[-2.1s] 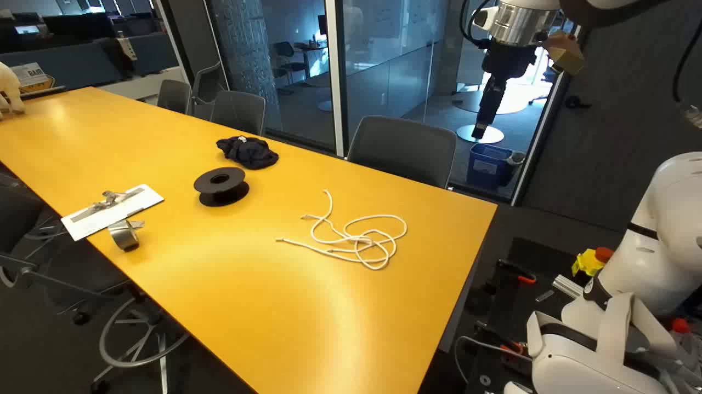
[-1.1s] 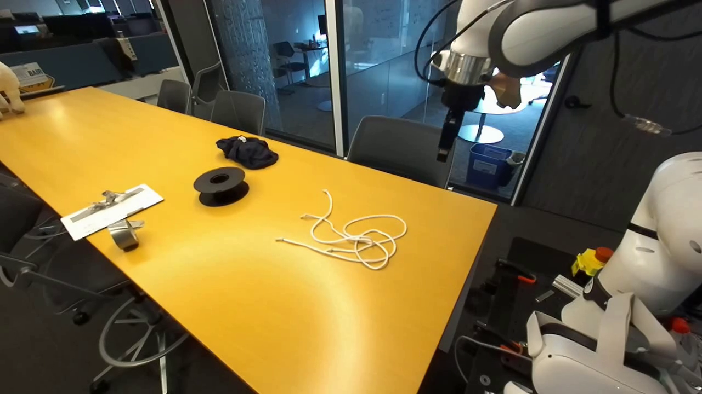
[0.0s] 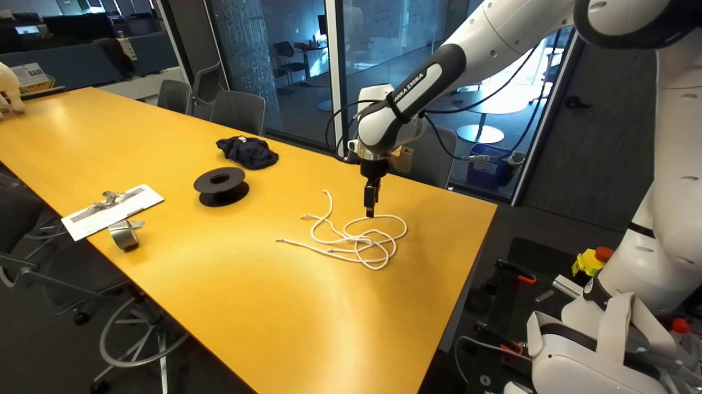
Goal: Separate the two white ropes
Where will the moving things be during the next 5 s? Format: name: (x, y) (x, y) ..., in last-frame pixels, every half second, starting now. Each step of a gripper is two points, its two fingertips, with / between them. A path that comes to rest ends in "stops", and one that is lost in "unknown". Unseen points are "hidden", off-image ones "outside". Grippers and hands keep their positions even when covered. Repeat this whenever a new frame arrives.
white rope: (350, 235) (350, 235) (350, 235) (350, 235) (350, 235) (350, 235) (350, 235) (350, 235) (350, 234) (350, 231) (354, 209)
gripper: (375, 203)/(371, 217) (369, 213)/(365, 227) (368, 219)/(364, 234) (368, 225)/(363, 241) (368, 229)/(364, 244) (368, 230)/(363, 245) (367, 230)/(363, 245) (367, 237)/(365, 244) (366, 241)/(366, 241) (360, 226)/(360, 227) (353, 172)/(352, 172)

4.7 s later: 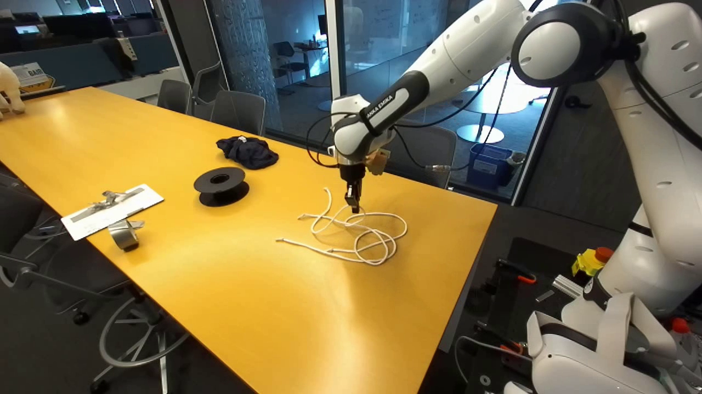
white rope: (351, 227) (355, 201) (355, 178) (354, 156) (339, 156) (346, 168) (364, 173) (378, 180) (391, 189) (398, 197) (401, 203)
gripper: (357, 211)/(357, 212) (351, 149)/(351, 150) (349, 93)/(349, 94) (345, 52)/(344, 52) (324, 60)/(323, 61) (338, 73)/(337, 73) (375, 85)/(374, 85) (398, 109)/(397, 109) (430, 137)/(429, 138) (449, 167)/(449, 168) (463, 188)/(462, 189)

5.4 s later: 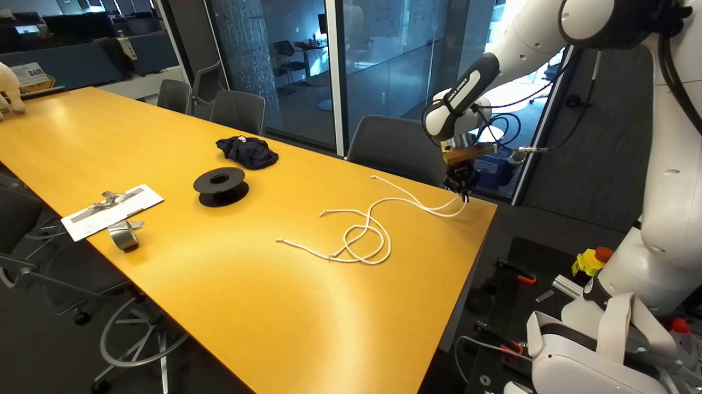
gripper: (467, 201)/(466, 202) (472, 200)/(458, 204) (451, 190)/(427, 198) (411, 198)/(389, 205) (382, 214)/(359, 217) (372, 217)/(349, 220) stops

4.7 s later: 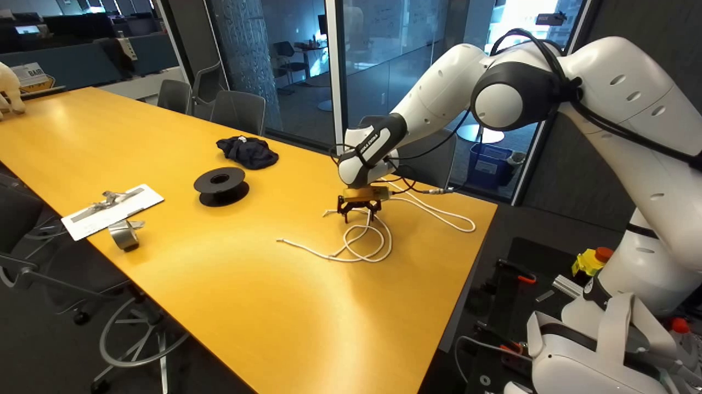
white rope: (408, 214) (408, 214) (408, 214) (408, 214) (407, 214) (406, 214) (403, 213) (390, 205) (381, 202) (377, 206) (373, 211)
gripper: (371, 219)/(348, 222) (370, 220)/(346, 223) (372, 218)/(348, 221) (372, 218)/(348, 221) (366, 218)/(354, 220) (363, 218)/(362, 218) (359, 208)/(358, 209) (338, 175)/(337, 175) (328, 166)/(327, 166) (325, 181)/(324, 181) (313, 191)/(312, 191)

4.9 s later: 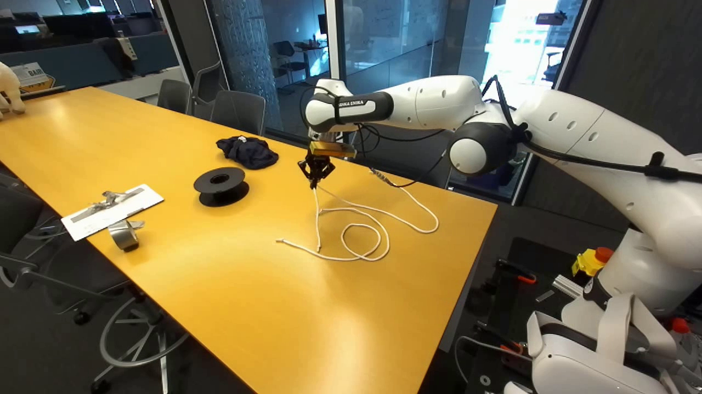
gripper: (315, 189)/(314, 189) (316, 194)/(315, 194) (316, 192)/(315, 192) (313, 189)/(312, 189) (319, 190)/(307, 190) (327, 194)/(304, 195) (331, 192)/(309, 197) (333, 187)/(315, 193) (347, 196)/(334, 203) (353, 198)/(342, 206) (349, 201)/(339, 211)

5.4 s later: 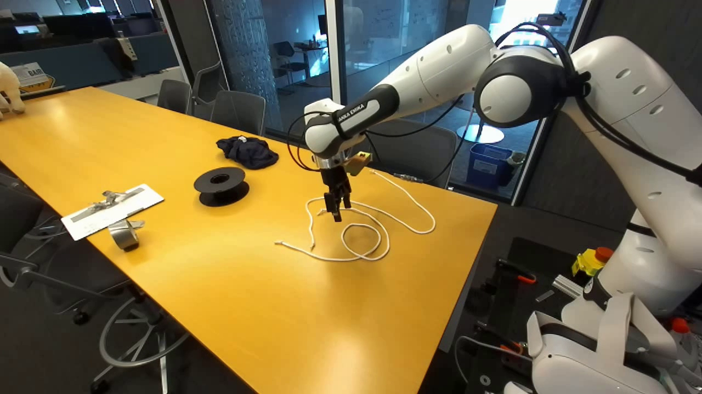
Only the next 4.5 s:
gripper: (349, 208)/(340, 221) (356, 216)/(349, 231) (361, 224)/(353, 241) (360, 227)/(352, 245) (359, 224)/(351, 242) (361, 219)/(354, 237) stops

